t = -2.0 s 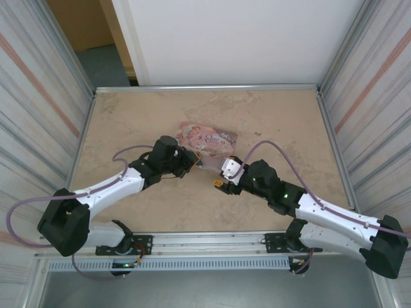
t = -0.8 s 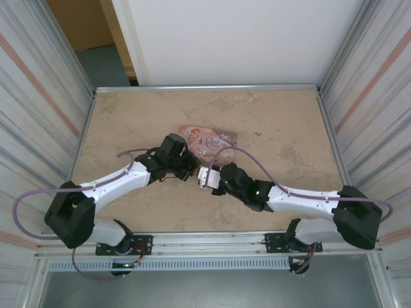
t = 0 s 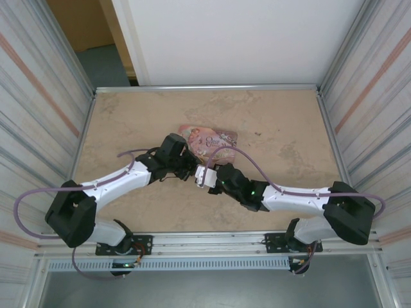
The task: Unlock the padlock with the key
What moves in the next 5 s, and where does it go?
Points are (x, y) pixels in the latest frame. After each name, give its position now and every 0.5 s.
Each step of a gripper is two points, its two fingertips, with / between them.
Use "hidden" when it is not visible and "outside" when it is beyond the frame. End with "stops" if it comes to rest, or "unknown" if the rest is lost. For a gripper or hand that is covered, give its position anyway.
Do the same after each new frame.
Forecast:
pink illustrated tin box: (207, 148) (207, 147) (208, 146) (209, 145) (212, 142) (215, 140) stops
small blue padlock: hidden hidden hidden (209, 165) (217, 164) (224, 163) (223, 164) (217, 162) (217, 162) hidden hidden
small silver key: hidden hidden hidden hidden hidden (227, 169) (223, 169) (213, 166) stops
robot's left gripper: (201, 167)/(202, 166) (201, 165)/(202, 164) (202, 164)/(203, 163) (208, 170)/(208, 168) (203, 172)/(209, 165) (187, 156)/(199, 151) (171, 155)/(185, 150) (166, 161)/(180, 154) (172, 159)/(185, 152) (183, 152)/(193, 145) (189, 153)/(196, 147)
robot's right gripper: (204, 170)/(204, 170) (205, 168)/(205, 168) (206, 167)/(206, 167) (212, 172)/(212, 172) (220, 172)/(220, 172) (227, 169)/(227, 169) (227, 172)/(229, 172) (229, 168)/(239, 168) (224, 164)/(237, 165) (218, 160)/(228, 160) (213, 159)/(222, 157)

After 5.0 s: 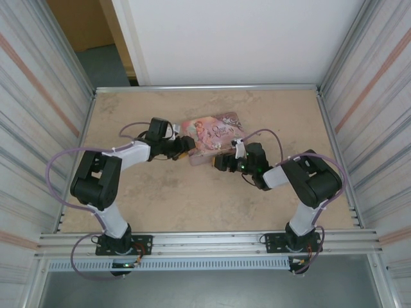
small blue padlock: hidden hidden (216, 163) (217, 164) (219, 164) (222, 165) (225, 165) (227, 163) (229, 161) (230, 159) (232, 157)
small silver key: (213, 164) (213, 165) (213, 166) (213, 167) (215, 168) (218, 168) (221, 168) (223, 168) (225, 166) (225, 163) (228, 161)
robot's left gripper: (189, 153)/(196, 147) (190, 153)/(198, 148) (190, 153)/(198, 148) (190, 152)/(198, 148) (192, 153)/(199, 149) (193, 155)/(200, 151) (195, 157)/(202, 152) (195, 159)/(202, 155) stops
robot's right gripper: (213, 159)/(221, 157) (212, 161)/(219, 158) (215, 162)/(219, 160) (218, 162)/(219, 161) (220, 162)/(220, 162) (224, 162)/(224, 162) (228, 161)/(228, 161) (229, 161)/(229, 161) (232, 157)/(232, 157) (232, 155)/(232, 155) (233, 150)/(233, 150)

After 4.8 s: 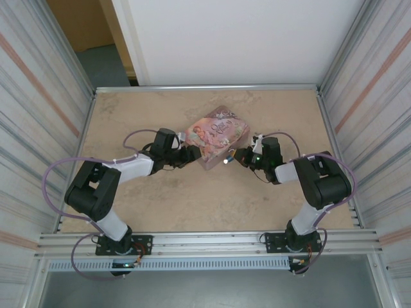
small blue padlock: (230, 157) (235, 156) (241, 154) (243, 158) (242, 170) (237, 183) (230, 195) (223, 202) (220, 203) stops
small silver key: (225, 162) (231, 160) (237, 158) (240, 163) (240, 177) (236, 190) (229, 202) (224, 209) (220, 210) stops
robot's left gripper: (193, 160)/(201, 156) (193, 160)/(201, 156) (189, 162)/(200, 157) (179, 156)/(191, 152) (153, 163)/(167, 159) (140, 176)/(156, 171) (138, 178)/(154, 174) stops
robot's right gripper: (232, 153)/(232, 153) (235, 147)/(235, 147) (243, 147)/(243, 147) (244, 152)/(244, 152) (244, 164)/(244, 164) (240, 183)/(240, 183) (230, 194)/(230, 194) (222, 199)/(222, 199) (218, 199)/(218, 199) stops

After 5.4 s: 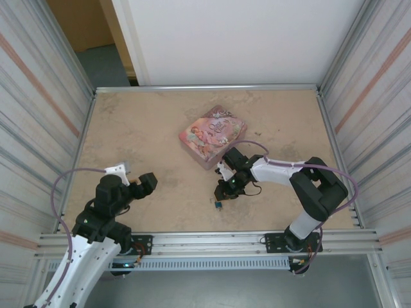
robot's left gripper: (138, 181)/(155, 176) (137, 180)/(154, 175) (126, 176)/(146, 169) (120, 168)/(142, 160) (106, 161)/(130, 153) (100, 162)/(125, 155) (103, 165)/(127, 158) (102, 161)/(126, 154) (108, 159)/(131, 154) (114, 151)/(137, 148) (120, 151)/(142, 150)
robot's right gripper: (216, 200)/(219, 200) (216, 198)/(222, 197) (227, 178)/(237, 177) (243, 164)/(262, 162) (266, 150)/(288, 151) (285, 156)/(307, 161) (282, 148)/(303, 152) (275, 143)/(295, 145) (274, 139)/(295, 142) stops

